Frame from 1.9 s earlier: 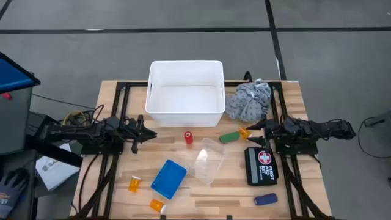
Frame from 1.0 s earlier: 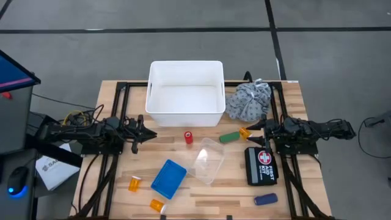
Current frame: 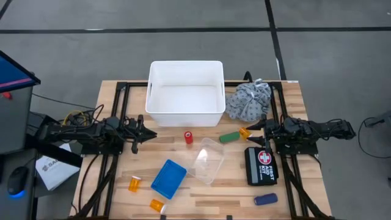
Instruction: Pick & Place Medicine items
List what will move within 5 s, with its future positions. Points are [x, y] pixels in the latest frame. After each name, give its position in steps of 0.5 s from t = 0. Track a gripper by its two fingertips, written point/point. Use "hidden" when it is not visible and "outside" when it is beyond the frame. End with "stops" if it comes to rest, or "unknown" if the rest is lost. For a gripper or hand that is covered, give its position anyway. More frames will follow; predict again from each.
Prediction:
robot's left gripper: [157, 134]/[157, 136] [155, 129]/[155, 131] [152, 115]/[151, 117] [145, 108]/[144, 110] [141, 102]/[139, 105] [144, 104]/[142, 110] [142, 99]/[138, 110] [149, 95]/[149, 106] [156, 94]/[156, 105] [152, 91]/[152, 102] [151, 90]/[151, 101]
robot's right gripper: [246, 137]/[246, 129] [246, 137]/[246, 129] [246, 137]/[246, 129] [246, 136]/[246, 128] [249, 117]/[248, 117] [260, 115]/[254, 114] [273, 111]/[265, 107] [265, 97]/[273, 92] [249, 90]/[257, 86] [244, 97]/[251, 94] [248, 101]/[248, 101]

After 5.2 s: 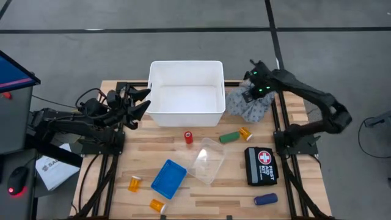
grey patterned cloth bundle: [249, 100] [248, 79] [204, 75] [191, 83] [189, 92] [191, 95] stops
robot's left gripper: [150, 90]/[150, 100] [149, 89]/[149, 99] [141, 84]/[141, 95] [140, 84]/[140, 96] [139, 83]/[139, 95] [139, 83]/[139, 95] [141, 87]/[140, 98] [146, 95]/[144, 107] stops
robot's right gripper: [252, 95]/[252, 95] [259, 73]/[259, 73] [206, 75]/[206, 75] [194, 79]/[194, 79] [191, 83]/[195, 81] [206, 90]/[213, 82] [237, 124]/[246, 114] [247, 142]/[257, 136] [245, 135]/[253, 126] [242, 135]/[250, 126] [244, 138]/[252, 130]

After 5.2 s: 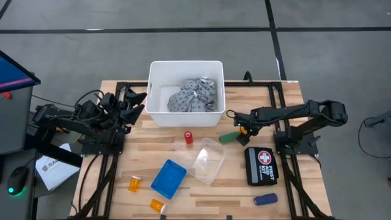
orange pill bottle: [246, 133] [245, 133] [246, 132] [244, 134] [229, 147] [208, 157] [188, 167] [172, 174] [173, 172] [168, 178] [166, 182]
robot's left gripper: [146, 94]/[144, 104] [147, 94]/[144, 104] [147, 94]/[144, 104] [146, 94]/[144, 104] [148, 95]/[145, 105] [149, 97]/[146, 108] [151, 102]/[148, 113] [151, 103]/[148, 114] [151, 103]/[148, 114] [151, 103]/[147, 114] [158, 116]/[153, 128]
robot's right gripper: [243, 139]/[251, 131] [244, 139]/[250, 133] [246, 138]/[250, 134] [243, 140]/[248, 137] [226, 155]/[228, 154] [197, 174]/[198, 173] [175, 184]/[177, 181] [172, 179]/[176, 175] [174, 178]/[177, 174] [173, 176]/[177, 171] [169, 174]/[173, 169]

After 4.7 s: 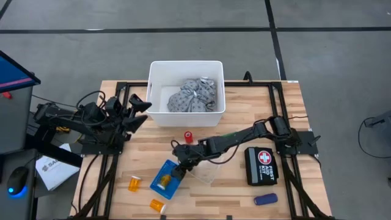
robot's left gripper: [151, 104]/[147, 116] [164, 133]/[161, 143] [128, 163]/[133, 170] [123, 184]/[132, 189] [127, 183]/[136, 187] [129, 186]/[138, 189] [128, 187]/[137, 191] [129, 188]/[137, 191] [133, 182]/[139, 184] [159, 172]/[164, 174] [166, 178]/[170, 181]
robot's right gripper: [172, 175]/[176, 170] [172, 172]/[175, 167] [194, 171]/[197, 165] [202, 165]/[206, 159] [203, 164]/[207, 158] [203, 164]/[206, 158] [202, 163]/[206, 157] [202, 162]/[206, 157] [202, 162]/[206, 157] [205, 162]/[209, 156] [206, 162]/[210, 157]

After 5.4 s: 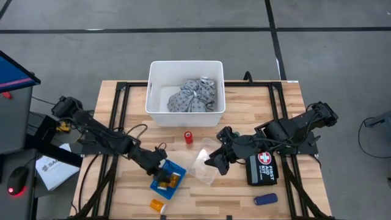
orange pill bottle: [158, 206] [158, 206] [158, 206] [158, 206] [158, 206] [157, 206] [161, 195] [168, 177] [170, 178] [169, 187] [169, 187]
robot's left gripper: [164, 178]/[169, 183] outside [147, 206]/[142, 217] [153, 201]/[150, 212] [155, 199]/[152, 211] [155, 201]/[153, 210] [155, 191]/[154, 199] [164, 173]/[166, 180] [161, 167]/[165, 176] [163, 153]/[165, 165] [170, 138]/[173, 149]
robot's right gripper: [206, 162]/[210, 157] [208, 167]/[212, 161] [209, 167]/[213, 162] [208, 164]/[213, 159] [209, 164]/[215, 160] [209, 164]/[215, 160] [209, 164]/[214, 159] [210, 163]/[215, 158] [212, 163]/[218, 158] [224, 160]/[231, 155] [225, 155]/[232, 151]

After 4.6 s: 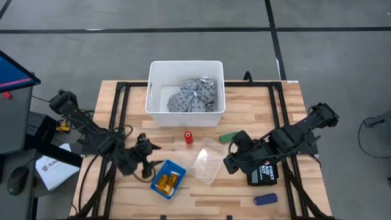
red bandage roll: [189, 137] [189, 137] [189, 137] [189, 138] [194, 142] [204, 151] [214, 161] stops
robot's left gripper: [162, 149]/[164, 160] [174, 135]/[178, 146] [183, 135]/[188, 145] [186, 130]/[191, 138] [191, 136]/[192, 137] [203, 148]/[204, 150] [209, 143]/[211, 148] [197, 127]/[196, 137] [180, 123]/[179, 135] [179, 121]/[179, 134] [178, 118]/[179, 130]
robot's right gripper: [226, 159]/[233, 155] [224, 154]/[232, 150] [224, 153]/[231, 149] [224, 153]/[231, 149] [225, 155]/[232, 151] [226, 156]/[233, 151] [236, 159]/[244, 153] [242, 149]/[250, 142] [243, 153]/[242, 144] [234, 139]/[233, 132] [234, 141]/[233, 135]

